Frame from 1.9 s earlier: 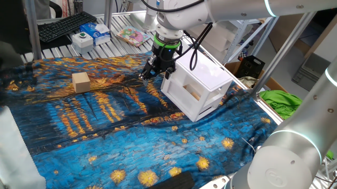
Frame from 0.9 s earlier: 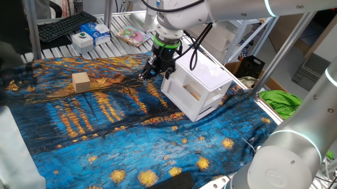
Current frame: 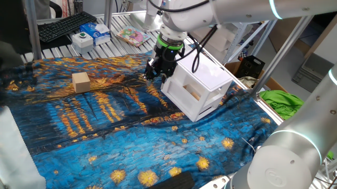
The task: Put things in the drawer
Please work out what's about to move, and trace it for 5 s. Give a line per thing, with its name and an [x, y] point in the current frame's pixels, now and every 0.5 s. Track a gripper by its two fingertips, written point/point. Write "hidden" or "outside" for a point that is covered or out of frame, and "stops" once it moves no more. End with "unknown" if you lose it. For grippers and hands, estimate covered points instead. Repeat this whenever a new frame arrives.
gripper: [148, 85]/[163, 82] [152, 85]/[157, 85] [153, 86]/[153, 86] [148, 87]/[148, 87] [140, 87]/[140, 87] [131, 87]/[131, 87] [124, 88]/[124, 88] stops

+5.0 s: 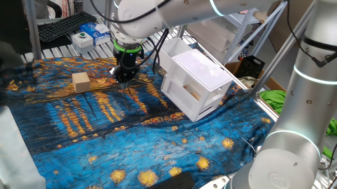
gripper: [123, 88]/[123, 88] [123, 88]/[123, 88] [120, 88]/[120, 88] [114, 88]/[114, 88] [106, 87]/[106, 87] [97, 83]/[97, 83] [91, 80]/[91, 80] [87, 77]/[87, 77] [82, 77]/[87, 76] [80, 76]/[85, 75] [82, 76]/[84, 76]

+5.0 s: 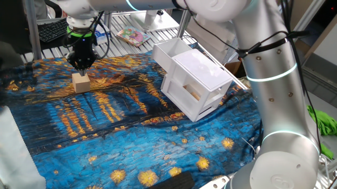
gripper: [82, 76]/[84, 76] [82, 75]/[82, 75] [83, 76]/[83, 76] [82, 75]/[82, 75] [80, 77]/[83, 76] [74, 76]/[84, 74] [71, 76]/[85, 74] [73, 77]/[87, 74] [71, 78]/[89, 75] stops

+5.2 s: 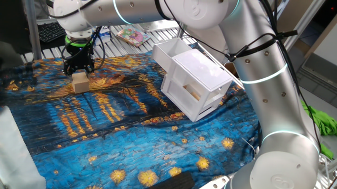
wooden block: [81, 83] [81, 83] [81, 80] [84, 72] [89, 66] [95, 60] [104, 55] [109, 51] stops
gripper: [71, 80]/[87, 78] [73, 81]/[86, 79] [74, 79]/[86, 76] [77, 72]/[89, 69] [82, 65]/[94, 62] [90, 58]/[102, 55] [98, 52]/[110, 50] [102, 48]/[113, 45] stops

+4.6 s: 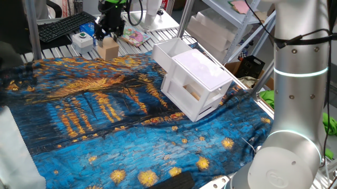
wooden block: [107, 49] [108, 49] [109, 50] [109, 50] [109, 49] [109, 50] [110, 49] [112, 46] [120, 37] [129, 31] [137, 27]
gripper: [101, 47]/[113, 44] [102, 48]/[115, 46] [102, 47]/[115, 45] [102, 47]/[115, 45] [102, 47]/[115, 45] [103, 48]/[115, 45] [102, 48]/[115, 45] [104, 45]/[116, 42] [112, 36]/[124, 33] [122, 28]/[134, 26] [130, 25]/[141, 23]

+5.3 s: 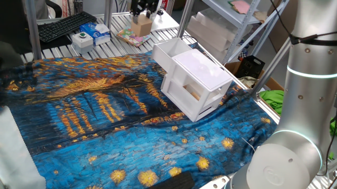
wooden block: [141, 26] [144, 23] [147, 21] [147, 22] [147, 21] [149, 20] [152, 19] [154, 17] [166, 19] [180, 30] [182, 29]
gripper: [136, 23]/[146, 20] [141, 20]/[151, 18] [142, 18]/[152, 16] [142, 18]/[152, 17] [141, 18]/[153, 17] [141, 17]/[153, 17] [144, 21]/[156, 20] [149, 14]/[159, 13] [159, 15]/[168, 14] [176, 27]/[185, 25] [175, 25]/[184, 22]

